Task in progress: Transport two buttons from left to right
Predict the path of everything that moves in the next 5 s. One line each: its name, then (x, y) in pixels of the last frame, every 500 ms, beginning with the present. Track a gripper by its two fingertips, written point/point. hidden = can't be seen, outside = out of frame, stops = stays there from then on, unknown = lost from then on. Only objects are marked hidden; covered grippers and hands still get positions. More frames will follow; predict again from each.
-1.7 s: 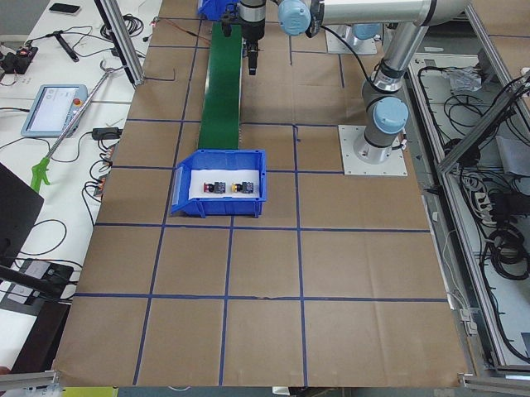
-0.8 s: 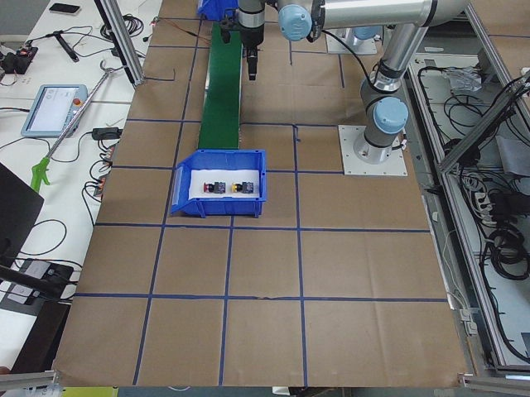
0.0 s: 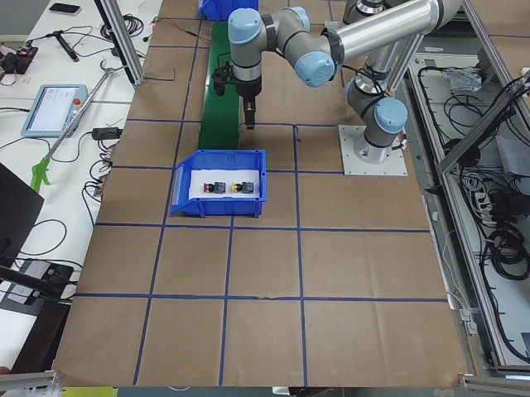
yellow push button: (243, 188) (243, 188) (243, 188) (243, 188) (243, 188) (243, 188) (243, 188) (243, 189) (236, 181) (231, 161) (225, 141)
robot's left gripper: (251, 132)/(251, 112) (252, 158)/(252, 136) (247, 175)/(248, 154) (246, 185)/(247, 164) (244, 191)/(245, 171) (245, 196)/(246, 176) (245, 197)/(246, 178) (244, 193)/(245, 185) (238, 187)/(238, 179) (236, 170)/(237, 161) (228, 147)/(228, 138)

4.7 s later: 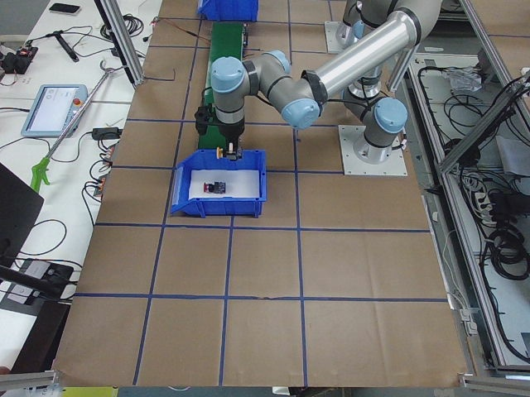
yellow push button: (229, 153) (224, 135) (218, 117) (216, 115) (217, 118) (217, 120) (218, 119) (219, 118) (219, 114) hidden hidden
robot's left gripper: (234, 162)/(235, 152) (226, 140)/(226, 131) (221, 119)/(222, 111) (218, 122)/(218, 115) (218, 125)/(219, 118) (222, 126)/(222, 119) (219, 125)/(220, 111) (214, 110)/(216, 93) (214, 102)/(216, 84) (213, 122)/(216, 103) (215, 156)/(218, 134)

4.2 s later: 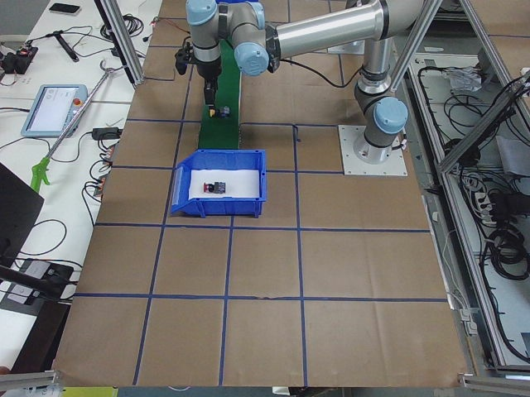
yellow push button: (219, 112) hidden hidden hidden hidden (221, 93) (222, 90) (222, 87) (222, 83) hidden hidden
red push button: (214, 188) (214, 188) (214, 188) (214, 188) (214, 188) (214, 188) (214, 188) (214, 187) (214, 187) (214, 175) (214, 159)
robot's left gripper: (213, 107)/(215, 89) (214, 138)/(217, 118) (218, 166)/(220, 144) (214, 178)/(217, 156) (209, 189)/(211, 167) (213, 195)/(215, 174) (215, 195)/(217, 175) (214, 193)/(216, 176) (214, 190)/(216, 181) (210, 187)/(211, 178) (212, 170)/(213, 161)

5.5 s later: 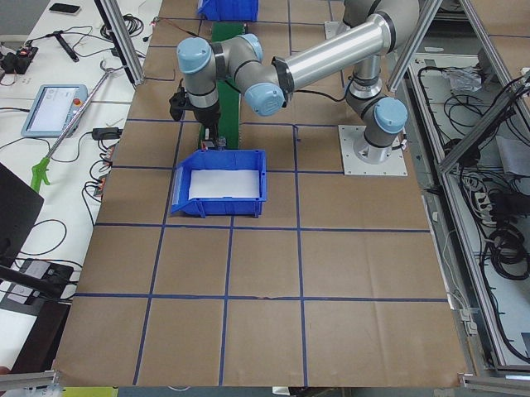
red push button: (214, 143) (215, 126) (216, 108) (217, 115) (217, 122) (218, 129) (218, 126) (218, 122) (219, 117) (219, 114) (219, 110)
robot's left gripper: (215, 149)/(216, 140) (212, 119)/(213, 111) (216, 112)/(217, 104) (218, 124)/(220, 116) (218, 133)/(219, 125) (217, 133)/(219, 125) (212, 130)/(216, 113) (225, 112)/(227, 95) (246, 85)/(246, 69) (250, 80)/(249, 64) (248, 78)/(247, 62)
robot's right gripper: outside outside outside outside outside outside (243, 0)/outside (239, 9)/outside (225, 20)/(227, 8) (222, 30)/(224, 20) (222, 40)/(224, 30)

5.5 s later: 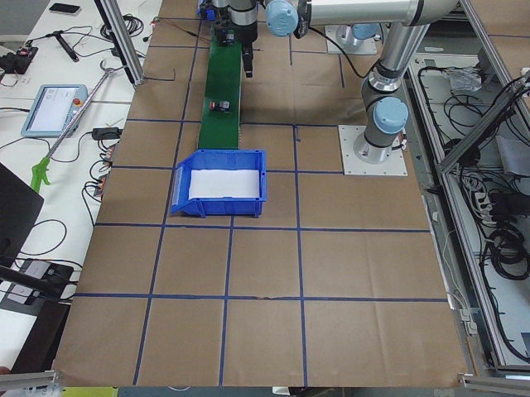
red push button: (219, 106) (219, 103) (220, 99) (220, 95) (221, 92) (221, 89) (221, 86) (221, 84) (222, 80) (222, 77) (223, 74)
robot's right gripper: (226, 46)/(228, 36) (230, 39)/(231, 34) (228, 0)/outside outside outside outside (243, 1)/outside (244, 5)/(244, 0) (244, 5)/outside outside outside

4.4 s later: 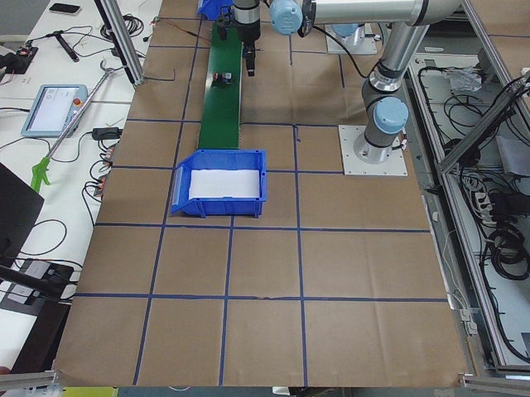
red push button: (222, 78) (222, 75) (223, 72) (223, 68) (223, 66) (223, 63) (223, 60) (224, 57) (224, 54) (224, 51) (224, 49)
robot's right gripper: outside outside outside outside outside outside outside outside (235, 3)/outside (234, 18)/(236, 8) (228, 27)/(231, 17)

